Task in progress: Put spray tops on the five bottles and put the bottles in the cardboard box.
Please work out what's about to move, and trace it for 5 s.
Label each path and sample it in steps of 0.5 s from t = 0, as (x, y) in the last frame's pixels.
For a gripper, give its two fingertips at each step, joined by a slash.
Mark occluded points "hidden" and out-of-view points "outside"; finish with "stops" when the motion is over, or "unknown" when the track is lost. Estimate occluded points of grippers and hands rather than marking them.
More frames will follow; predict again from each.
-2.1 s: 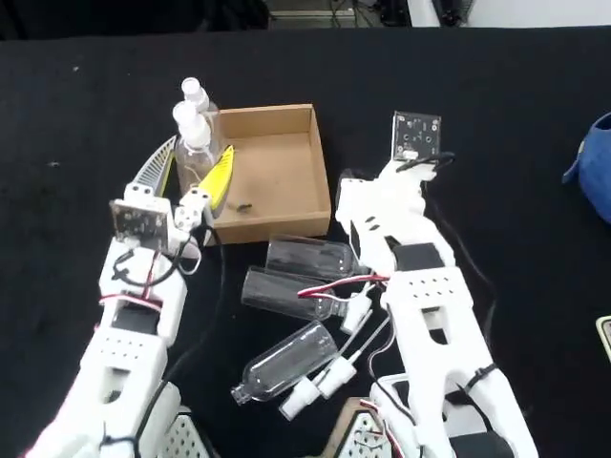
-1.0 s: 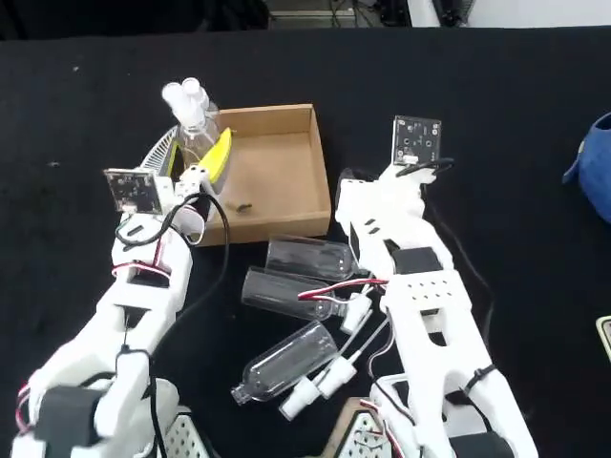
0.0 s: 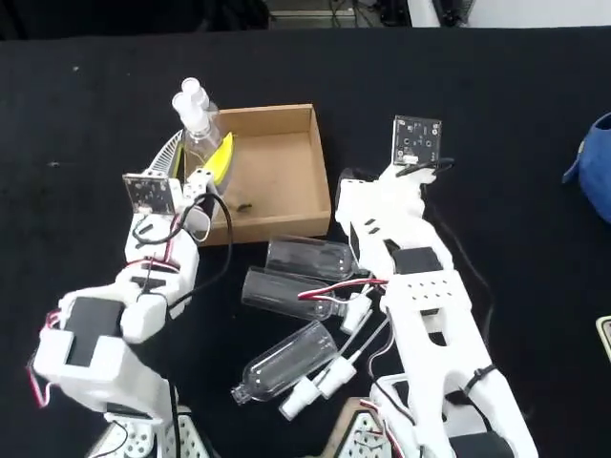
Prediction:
clear bottle with white spray top: (200, 144) (197, 147) (199, 151) (200, 144) (199, 147) (198, 160) (201, 156) stops
left gripper: (182, 130)/(231, 133) (179, 132)/(226, 134) (180, 138)/(227, 140) (182, 130)/(228, 132) (183, 130)/(232, 133) (183, 132)/(245, 136) (183, 132)/(245, 136) (182, 129)/(244, 134) (177, 132)/(240, 138) (172, 156)/(235, 163) (171, 184)/(222, 190)

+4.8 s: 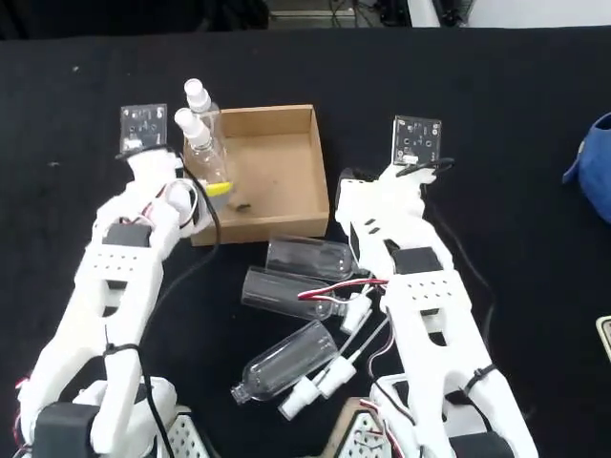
left gripper: (170, 177)/(232, 185) (172, 193)/(206, 198) (186, 196)/(202, 198) (188, 198)/(204, 200) (190, 199)/(205, 201) (189, 198)/(204, 200) (183, 198)/(198, 200) (190, 214)/(204, 217) (219, 255)/(231, 262) (273, 295)/(285, 320) (279, 288)/(290, 318)
right gripper: (343, 176)/(351, 171) (343, 176)/(351, 171) (343, 176)/(351, 171) (343, 176)/(351, 171) (343, 176)/(351, 171) (343, 176)/(351, 171) (343, 176)/(351, 171) (348, 175)/(356, 170) (374, 176)/(383, 172) (485, 194)/(495, 192) (509, 212)/(518, 211)

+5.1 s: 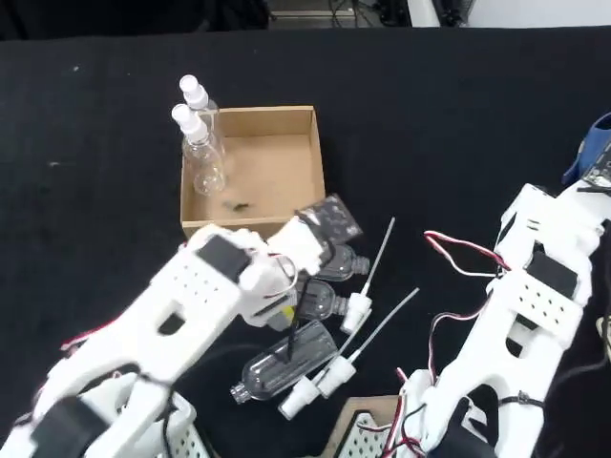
clear plastic bottle: (294, 296) (298, 294) (298, 294) (299, 296) (300, 293) (298, 297) (283, 300) (231, 294) (178, 289) (108, 292) (57, 295)
left gripper: (281, 286)/(291, 318) (288, 272)/(296, 318) (289, 269)/(298, 314) (292, 270)/(299, 314) (295, 271)/(303, 312) (287, 277)/(298, 317) (269, 284)/(282, 322) (211, 283)/(226, 323) (153, 281)/(170, 324) (81, 291)/(105, 331) (38, 294)/(73, 326)
right gripper: (514, 216)/(522, 215) (514, 216)/(522, 215) (514, 216)/(522, 215) (514, 216)/(522, 215) (514, 216)/(522, 215) (514, 216)/(522, 215) (513, 215)/(521, 214) (508, 213)/(517, 212) (504, 211)/(513, 210) (497, 210)/(506, 209) (428, 211)/(437, 209)

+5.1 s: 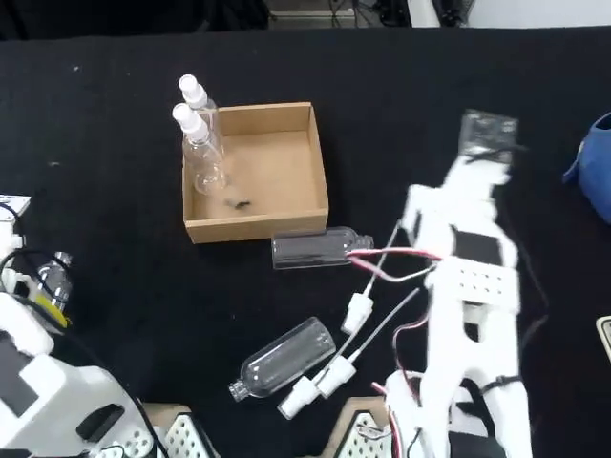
clear plastic bottle: (48, 295) (58, 307) (59, 307) (57, 305) (55, 289) (83, 266) (89, 274) stops
left gripper: (32, 294)/(69, 324) (40, 283)/(76, 307) (49, 280)/(90, 306) (52, 276)/(95, 303) (42, 264)/(82, 281) (60, 232)/(106, 225) (62, 247)/(108, 234) (63, 250)/(109, 237) stops
right gripper: (411, 211)/(420, 209) (382, 239)/(391, 237) (382, 239)/(391, 237) (383, 239)/(393, 237) (387, 253)/(396, 249) (379, 293)/(382, 283) (374, 308)/(365, 292) (372, 317)/(352, 296) (373, 326)/(344, 303) (373, 327)/(344, 304) (371, 328)/(346, 308)

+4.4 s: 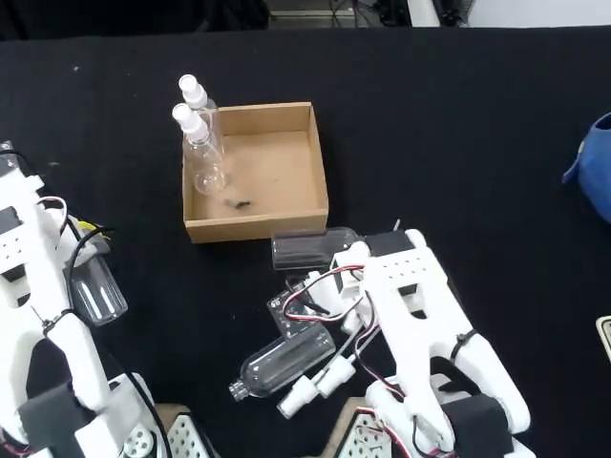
clear plastic bottle: (90, 276) (90, 277) (91, 278) (92, 279) (92, 279) (92, 279) (92, 279) (89, 277) (85, 275) (109, 237) (195, 208)
white spray top with tube: (367, 296) (368, 299) (369, 303) (370, 305) (372, 306) (376, 311) (377, 311) (394, 240) (416, 151) (403, 86) (366, 59)
left gripper: (63, 250)/(109, 237) (64, 251)/(110, 239) (65, 253)/(111, 241) (66, 254)/(112, 242) (66, 254)/(112, 242) (66, 254)/(112, 242) (66, 254)/(112, 242) (62, 250)/(107, 238) (56, 245)/(102, 233) (81, 207)/(135, 200) (174, 179)/(231, 193)
right gripper: (373, 326)/(344, 303) (372, 328)/(346, 307) (370, 329)/(348, 311) (368, 330)/(350, 313) (368, 328)/(352, 311) (365, 328)/(354, 310) (365, 329)/(353, 312) (382, 252)/(384, 239) (402, 156)/(423, 147) (380, 75)/(418, 72) (341, 34)/(385, 34)

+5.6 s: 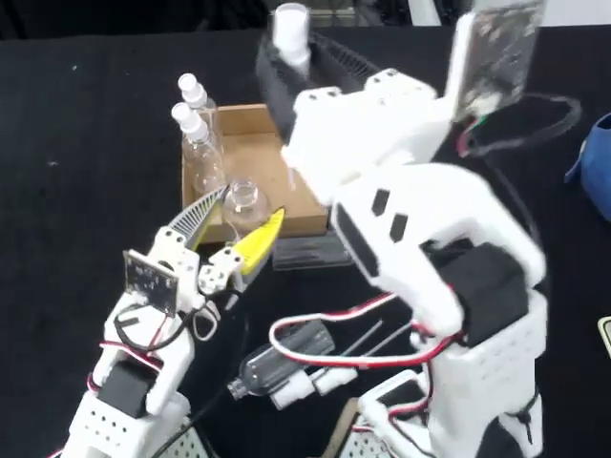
clear plastic bottle: (245, 216) (244, 212) (244, 212) (246, 213) (248, 214) (248, 214) (248, 214) (248, 214) (248, 214) (239, 213) (220, 212)
white spray top with tube: (292, 62) (255, 90) (239, 88) (225, 100) (226, 107) (225, 118) (225, 129) (243, 158) (249, 183) (237, 185) (218, 180)
left gripper: (229, 185)/(284, 209) (229, 177)/(282, 209) (229, 177)/(282, 209) (231, 180)/(282, 212) (233, 184)/(284, 216) (233, 184)/(284, 216) (233, 184)/(284, 216) (233, 184)/(284, 216) (233, 184)/(284, 216) (221, 183)/(274, 208) (199, 185)/(254, 201)
right gripper: (266, 36)/(311, 33) (228, 78)/(272, 68) (212, 72)/(256, 58) (197, 84)/(241, 66) (198, 92)/(241, 73) (198, 103)/(238, 84) (198, 114)/(235, 95) (217, 145)/(251, 125) (238, 154)/(269, 134) (305, 149)/(325, 137) (361, 159)/(369, 155)

